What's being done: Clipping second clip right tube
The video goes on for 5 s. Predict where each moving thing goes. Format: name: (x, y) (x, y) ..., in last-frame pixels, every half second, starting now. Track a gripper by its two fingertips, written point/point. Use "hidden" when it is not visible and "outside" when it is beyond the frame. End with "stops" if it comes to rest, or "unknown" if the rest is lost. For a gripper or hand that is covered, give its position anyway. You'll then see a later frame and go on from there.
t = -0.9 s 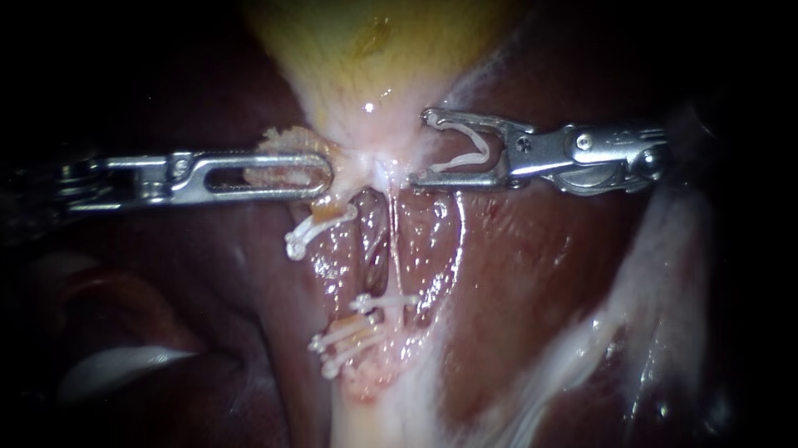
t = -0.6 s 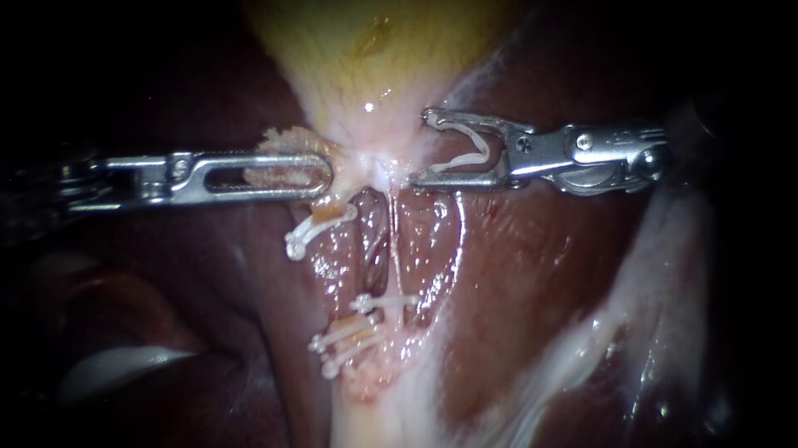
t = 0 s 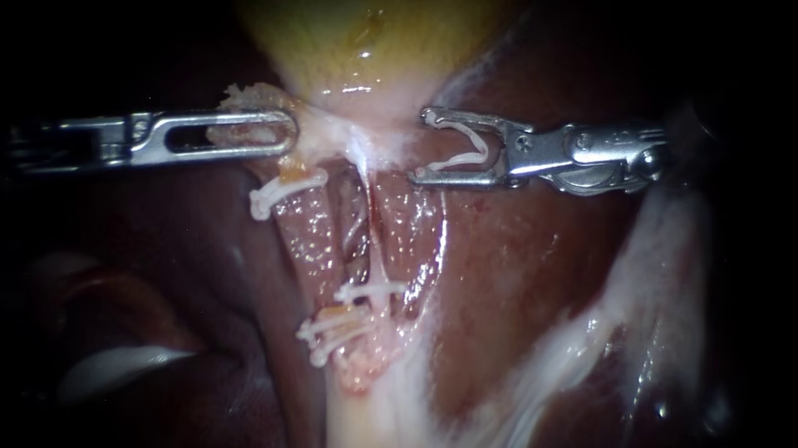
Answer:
white surgical clip: (458, 144) (459, 146) (460, 167) (451, 202) (428, 239) (413, 256) (395, 270) (383, 278) (379, 281) (377, 292) (375, 292)
right gripper: (421, 112)/(409, 178) (423, 115)/(410, 180) (423, 137)/(410, 202) (413, 169)/(403, 239) (388, 212)/(385, 277) (378, 230)/(365, 295) (359, 247)/(351, 309) (345, 255)/(341, 316) (342, 258)/(338, 319) (334, 273)/(337, 336) (333, 273)/(335, 336)

